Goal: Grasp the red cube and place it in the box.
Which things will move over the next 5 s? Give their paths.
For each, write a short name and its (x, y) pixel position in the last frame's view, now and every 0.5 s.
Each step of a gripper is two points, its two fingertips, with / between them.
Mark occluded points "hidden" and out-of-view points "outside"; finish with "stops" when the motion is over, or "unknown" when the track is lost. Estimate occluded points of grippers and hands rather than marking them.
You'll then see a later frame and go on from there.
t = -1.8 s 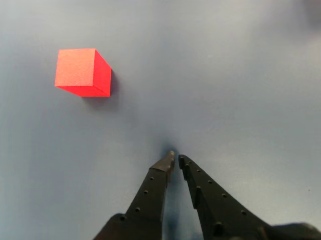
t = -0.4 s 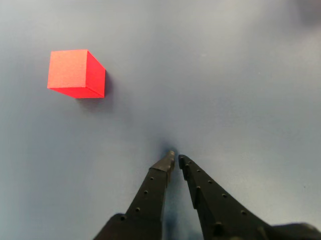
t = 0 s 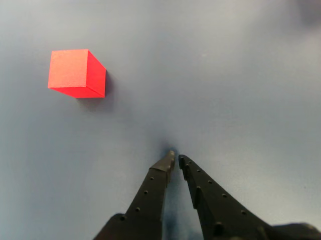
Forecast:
red cube: (78, 74) (77, 75) (76, 82) (80, 94) (93, 107) (116, 115) (135, 114) (151, 115) (163, 117) (159, 130) (156, 142)
black robot gripper: (172, 152)/(181, 156) (172, 152)/(181, 156) (172, 152)/(181, 156) (172, 152)/(181, 156) (172, 152)/(181, 156) (172, 152)/(181, 156) (164, 152)/(181, 156) (145, 151)/(181, 156) (129, 151)/(181, 156) (121, 152)/(181, 156) (113, 152)/(181, 156)

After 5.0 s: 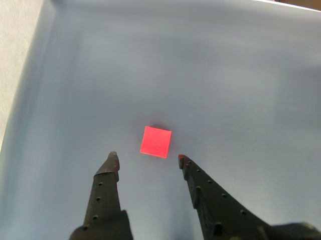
red cube: (156, 142) (153, 144) (153, 147) (156, 149) (158, 151) (159, 155) (160, 158) stops
black robot gripper: (113, 152)/(181, 156) (113, 152)/(181, 156) (112, 152)/(181, 156) (112, 152)/(181, 156) (112, 152)/(181, 156) (112, 152)/(181, 156) (112, 152)/(181, 156) (129, 151)/(182, 156) (139, 149)/(182, 156) stops

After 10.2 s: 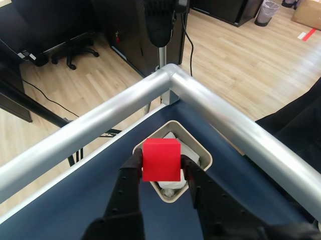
red cube: (161, 160) (161, 160) (161, 160) (165, 168) (167, 172) (166, 173) (166, 174) (192, 163) (224, 149) (253, 133) hidden
black robot gripper: (139, 149)/(182, 156) (139, 149)/(182, 156) (139, 149)/(182, 156) (115, 153)/(181, 156) (119, 153)/(181, 156) (141, 152)/(181, 156) (162, 151)/(181, 156) (168, 151)/(181, 156) (170, 152)/(181, 156) stops

